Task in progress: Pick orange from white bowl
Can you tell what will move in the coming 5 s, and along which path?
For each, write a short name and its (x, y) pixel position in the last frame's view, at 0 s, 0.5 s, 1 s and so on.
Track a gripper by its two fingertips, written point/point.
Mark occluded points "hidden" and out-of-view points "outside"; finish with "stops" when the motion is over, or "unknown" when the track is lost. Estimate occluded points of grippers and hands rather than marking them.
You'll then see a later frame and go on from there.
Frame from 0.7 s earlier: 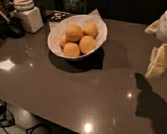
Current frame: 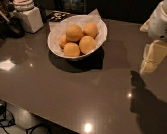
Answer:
robot gripper with beige fingers: (142, 74)/(141, 29) (132, 67)/(131, 26) (122, 61)/(121, 22) (110, 53)/(109, 19) (95, 43)/(93, 15) (92, 41)/(90, 14) (86, 38)/(86, 13) (81, 37)/(81, 14) (78, 38)/(77, 16) (76, 40)/(75, 19) (75, 41)/(75, 22)

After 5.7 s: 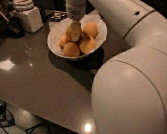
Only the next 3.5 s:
orange: (74, 33) (74, 33) (77, 31) (81, 31) (80, 36) (80, 37) (81, 41) (80, 46)
robot gripper with beige fingers: (75, 41)/(75, 27) (75, 40)/(75, 27) (79, 40)/(78, 26) (83, 42)/(82, 25) (83, 46)/(82, 29) (83, 47)/(82, 30) (82, 53)/(82, 33) (80, 59)/(81, 38)

